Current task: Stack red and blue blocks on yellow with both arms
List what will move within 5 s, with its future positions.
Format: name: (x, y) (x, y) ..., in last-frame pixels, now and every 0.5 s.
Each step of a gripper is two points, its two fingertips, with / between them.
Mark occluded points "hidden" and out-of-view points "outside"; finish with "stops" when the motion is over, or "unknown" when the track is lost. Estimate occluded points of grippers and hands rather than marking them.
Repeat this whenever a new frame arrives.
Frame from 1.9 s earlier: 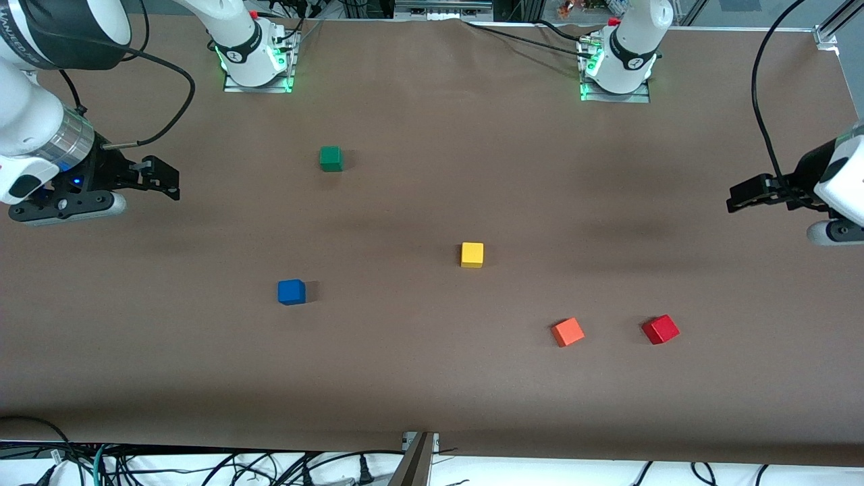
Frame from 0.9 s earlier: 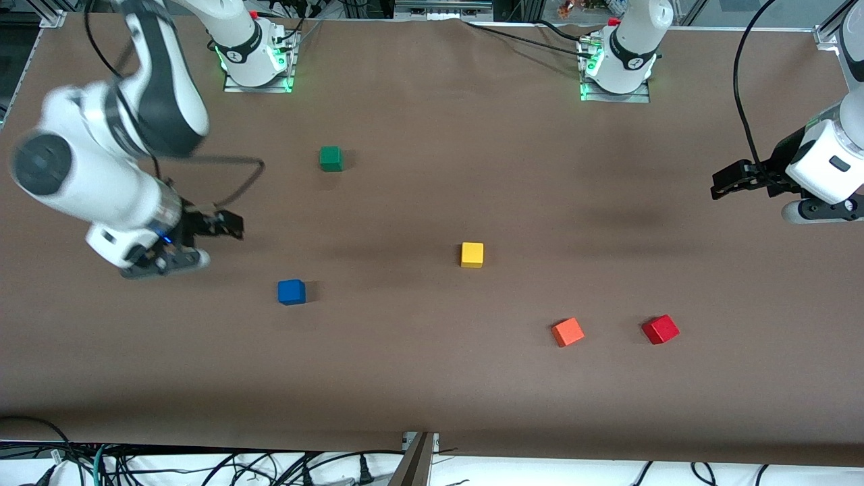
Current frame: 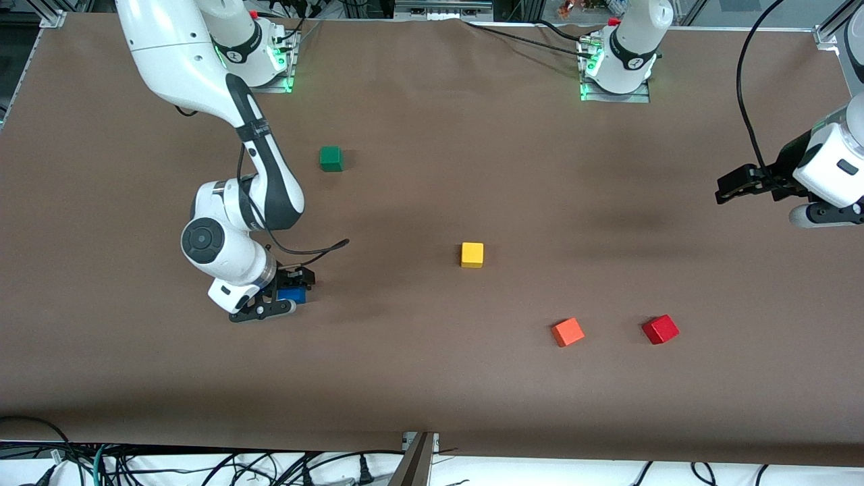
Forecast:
blue block: (292, 292) (292, 292) (289, 284) (271, 263) stops
red block: (660, 329) (660, 329) (660, 329) (660, 329) (660, 329) (660, 329) (659, 329) (600, 317) (515, 283) (486, 260) (477, 252)
robot's left gripper: (718, 199)/(770, 195) (711, 233)/(759, 228) (693, 282)/(736, 277) (671, 319)/(705, 306) (655, 336)/(684, 319) (649, 335)/(677, 318) (649, 333)/(665, 323) (598, 324)/(619, 317) (487, 272)/(511, 273) (462, 254)/(485, 257) (466, 249)/(488, 253)
robot's right gripper: (271, 294)/(307, 287) (281, 297)/(304, 293) (279, 290)/(301, 286) (256, 267)/(281, 262) stops

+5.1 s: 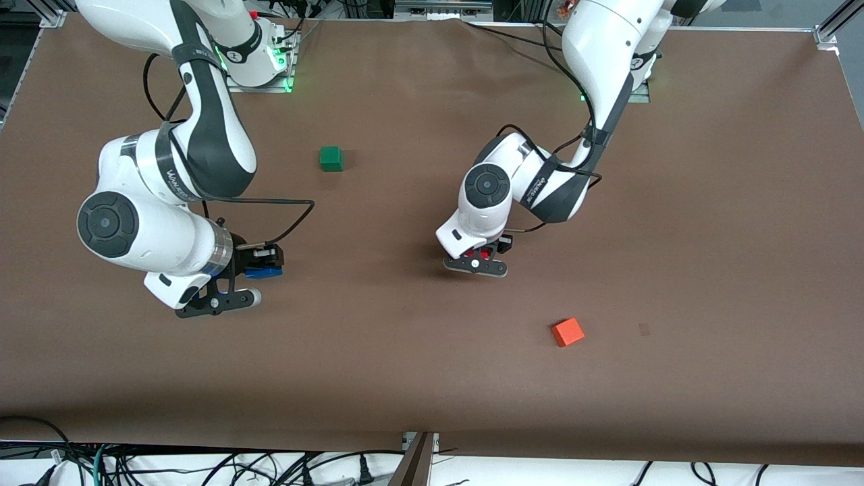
blue block: (265, 263) (265, 263) (265, 263) (265, 263) (270, 262) (281, 260) (362, 252) (457, 245) (473, 239) stops
robot's left gripper: (465, 248)/(487, 251) (464, 246)/(485, 249) (464, 246)/(486, 248) (464, 246)/(485, 248) (462, 246)/(488, 249) (471, 255)/(510, 257) (571, 270)/(618, 262) (675, 242)/(727, 237) (730, 230)/(782, 227) (727, 204)/(778, 202) (723, 205)/(774, 203)
robot's right gripper: (252, 269)/(277, 265) (252, 269)/(277, 265) (252, 269)/(277, 265) (252, 269)/(277, 265) (256, 268)/(281, 264) (260, 266)/(286, 264) (341, 254)/(366, 256) (444, 245)/(466, 250) (463, 241)/(485, 246) stops

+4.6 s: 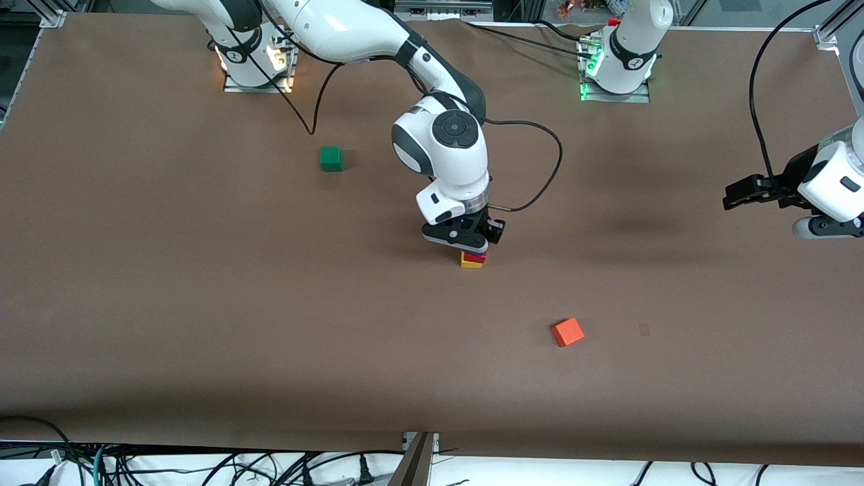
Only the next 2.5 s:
robot's right gripper: (464, 241)/(486, 246) (465, 241)/(487, 246) (454, 238)/(491, 247) (378, 251)/(418, 269) (237, 239)/(282, 253) (135, 176)/(183, 180)

